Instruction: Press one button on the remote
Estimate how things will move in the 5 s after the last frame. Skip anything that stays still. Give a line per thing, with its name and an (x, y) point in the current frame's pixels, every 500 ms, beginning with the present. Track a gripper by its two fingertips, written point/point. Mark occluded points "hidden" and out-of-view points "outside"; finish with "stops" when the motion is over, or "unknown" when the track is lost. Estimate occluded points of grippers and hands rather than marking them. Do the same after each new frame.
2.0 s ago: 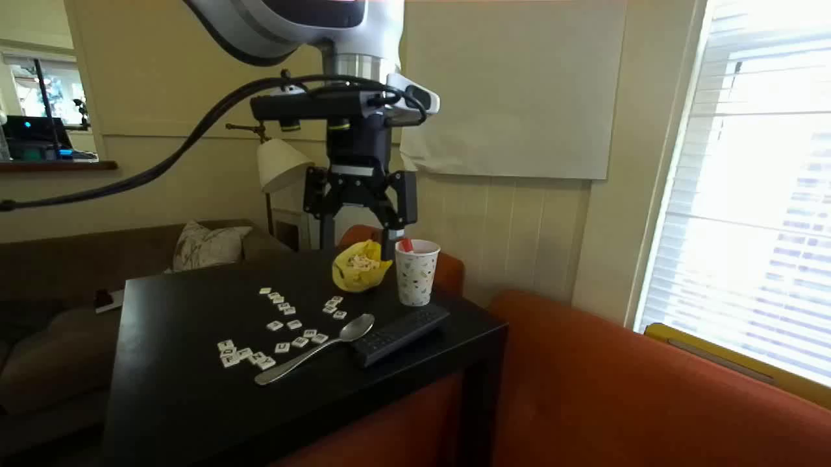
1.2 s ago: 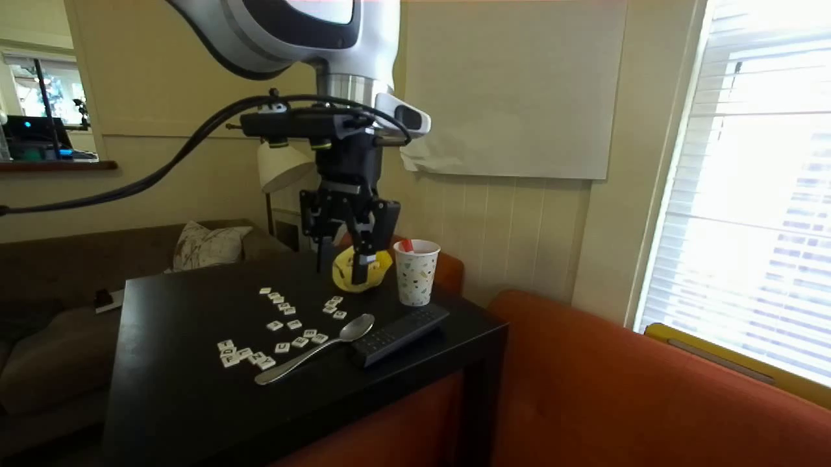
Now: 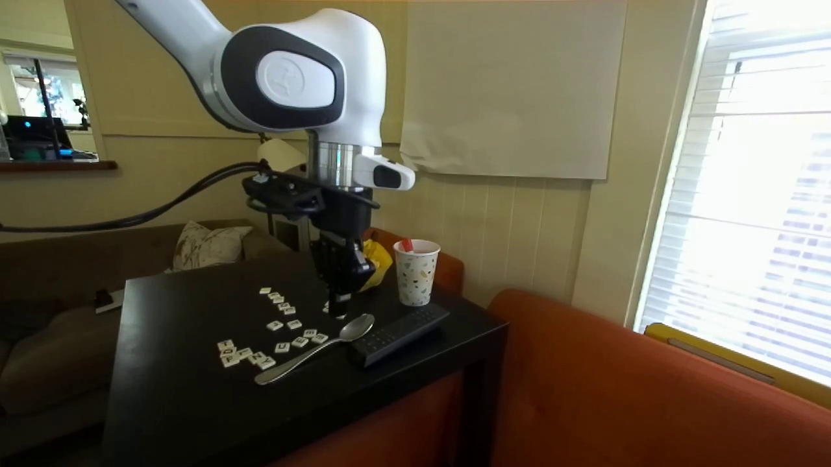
gripper: (338, 316)/(338, 316) (332, 314)/(332, 314) (346, 317)/(346, 316) (357, 329)/(357, 328) (359, 342)/(359, 341) stops

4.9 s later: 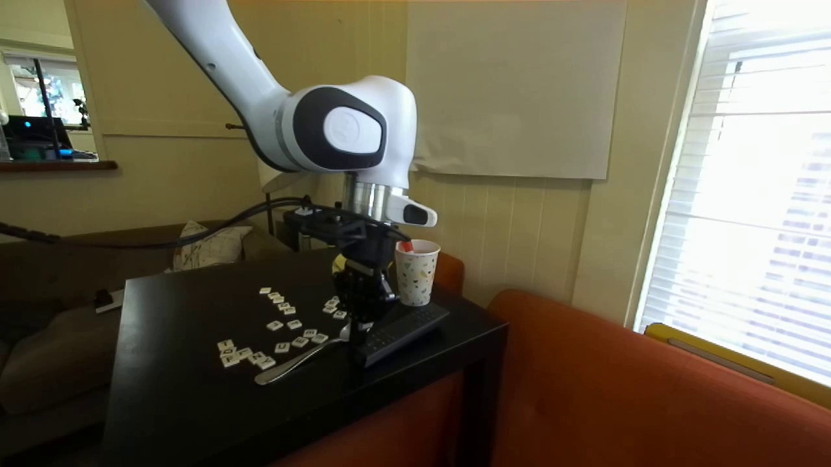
gripper: (358, 345)/(357, 345) (359, 346)/(359, 345) (360, 348)/(359, 348) (360, 346)/(359, 345) (360, 321)/(360, 321) (352, 324)/(351, 324) (353, 333)/(353, 333) (359, 345)/(358, 344) stops

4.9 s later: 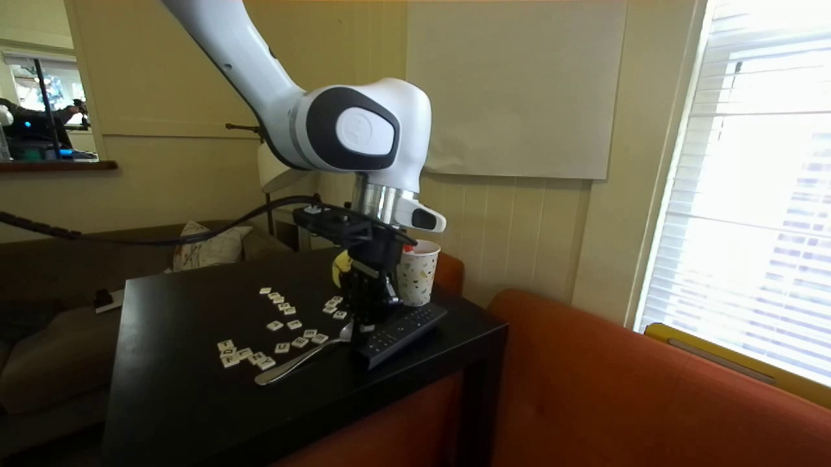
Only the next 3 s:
gripper: (359, 347)/(359, 347) (360, 348)/(360, 348) (364, 324)/(364, 323) (362, 313)/(362, 313) (354, 309)/(337, 297) (360, 294)/(321, 265) (359, 292)/(317, 261)

